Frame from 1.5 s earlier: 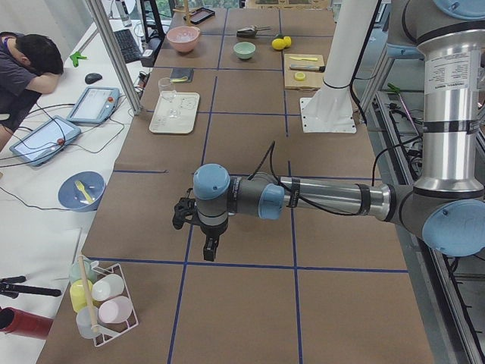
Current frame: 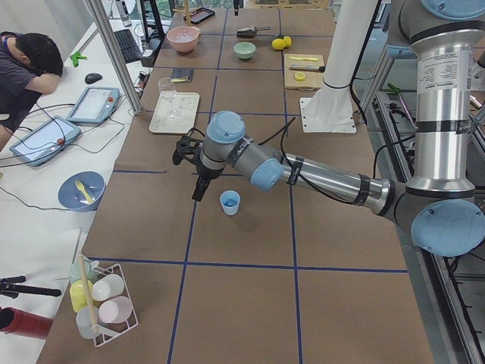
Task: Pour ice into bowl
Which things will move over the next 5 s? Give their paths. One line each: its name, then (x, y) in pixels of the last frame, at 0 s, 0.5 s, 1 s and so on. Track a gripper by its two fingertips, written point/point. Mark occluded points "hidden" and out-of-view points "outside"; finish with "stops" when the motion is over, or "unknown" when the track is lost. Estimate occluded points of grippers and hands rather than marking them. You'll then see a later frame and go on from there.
green bowl: (244, 50) (244, 50) (244, 50) (244, 50) (246, 50) (247, 47) (242, 49) (237, 61) (238, 79) (239, 95) (241, 111)
robot's left gripper: (197, 198)/(207, 175) (215, 177)/(222, 157) (226, 169)/(230, 150) (226, 167)/(231, 148) (232, 170)/(236, 151) (243, 174)/(246, 156) (253, 182)/(253, 163) (253, 201)/(252, 183) (247, 211)/(246, 193) (243, 213)/(242, 195) (241, 215)/(241, 197)
robot's right gripper: (238, 17)/(238, 13) (238, 32)/(240, 27) (244, 43)/(245, 38) (247, 49)/(248, 44) (249, 49)/(249, 47) (250, 45)/(250, 45) (244, 45)/(245, 45) (240, 61)/(240, 61) (243, 78)/(243, 78) (241, 95)/(242, 95) (246, 109)/(246, 109)

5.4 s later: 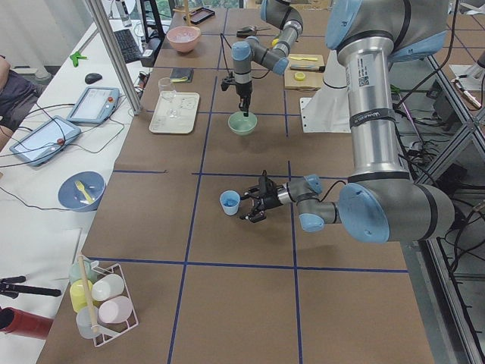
light blue cup: (230, 202) (230, 202) (229, 202) (224, 190) (219, 178) (217, 166) (221, 155) (226, 144) (230, 137) (235, 133) (238, 130)
robot's left gripper: (240, 217)/(240, 199) (237, 216)/(237, 198) (229, 213)/(229, 196) (224, 212)/(224, 197) (217, 201)/(219, 188) (211, 172)/(215, 161) (212, 155)/(217, 145) (216, 149)/(221, 140) (226, 143)/(230, 134) (230, 139)/(233, 133) (231, 131)/(234, 130)
robot's right gripper: (247, 117)/(247, 116) (249, 123)/(249, 122) (250, 124)/(251, 123) (251, 127)/(254, 120) (246, 122)/(250, 114) (242, 98)/(247, 92) (244, 86)/(248, 80) stops

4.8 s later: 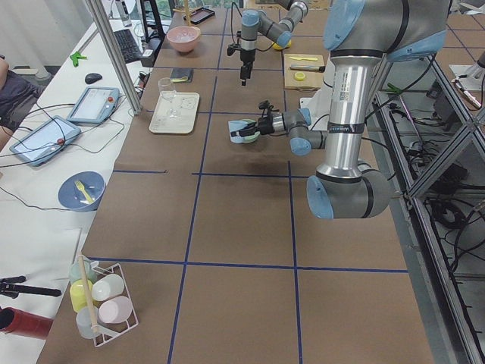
light blue cup: (238, 131) (237, 129) (237, 127) (237, 125) (237, 125) (237, 125) (237, 124) (238, 122) (241, 119) (245, 117) (242, 131)
robot's left gripper: (231, 135)/(234, 131) (231, 126)/(234, 129) (230, 123)/(233, 130) (230, 120)/(233, 130) (231, 119)/(233, 132) (231, 119)/(233, 132) (231, 118)/(233, 132) (231, 114)/(233, 128) (233, 105)/(237, 119) (237, 110)/(245, 120) (236, 125)/(245, 127)

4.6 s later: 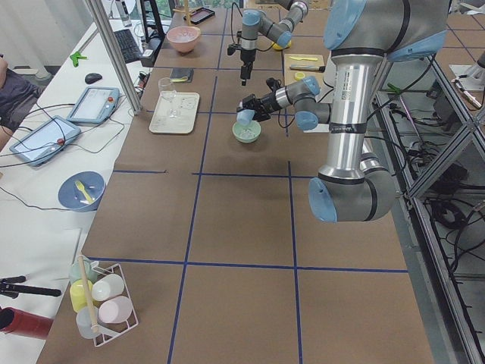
light blue cup: (246, 117) (241, 133) (237, 149) (233, 166) (228, 178) (224, 190) (224, 196) (225, 200) (227, 201) stops
robot's left gripper: (237, 111)/(245, 120) (235, 127)/(244, 129) (229, 152)/(237, 150) (225, 172)/(233, 166) (223, 185)/(229, 174) (219, 200)/(223, 187) (217, 210)/(219, 196) (222, 210)/(223, 196) (224, 211)/(226, 197) stops

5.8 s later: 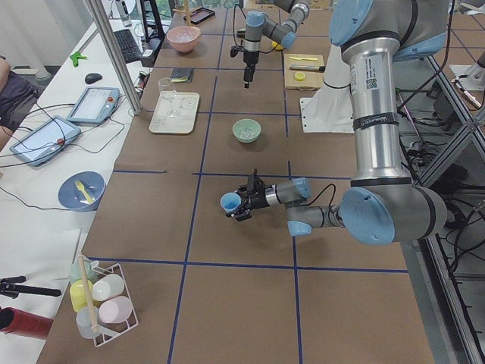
robot's left gripper: (227, 214)/(230, 197) (229, 216)/(233, 198) (235, 216)/(239, 198) (246, 211)/(251, 193) (254, 200)/(261, 182) (244, 193)/(254, 177) (225, 190)/(238, 176) (200, 197)/(216, 184) (189, 215)/(207, 201) (190, 230)/(208, 214) (192, 234)/(209, 218)
robot's right gripper: (247, 89)/(251, 83) (247, 89)/(251, 83) (247, 89)/(251, 83) (248, 89)/(251, 83) (249, 90)/(252, 84) (250, 91)/(253, 85) (249, 96)/(252, 90) (244, 105)/(248, 98) (241, 112)/(245, 104) (244, 120)/(248, 111) (249, 125)/(252, 115)

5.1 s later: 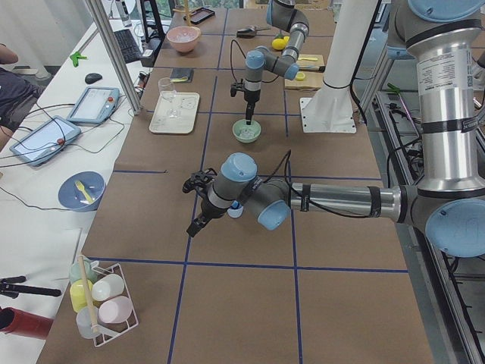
green bowl: (246, 130) (246, 130) (245, 127) (244, 123) (241, 103) (239, 83) (237, 66) (239, 58) (242, 51) stops
robot's left gripper: (192, 234)/(209, 218) (192, 235)/(209, 219) (192, 235)/(209, 219) (193, 236)/(209, 219) (197, 237)/(212, 218) (207, 247)/(218, 223) (208, 251)/(218, 225) stops
robot's right gripper: (249, 125)/(252, 116) (250, 125)/(251, 120) (250, 124)/(250, 123) (247, 119)/(247, 119) (244, 97)/(244, 97) (239, 77)/(239, 77) (239, 61)/(239, 61) (243, 45)/(243, 45) (244, 43)/(244, 43) (245, 45)/(245, 42) (241, 35)/(241, 28)

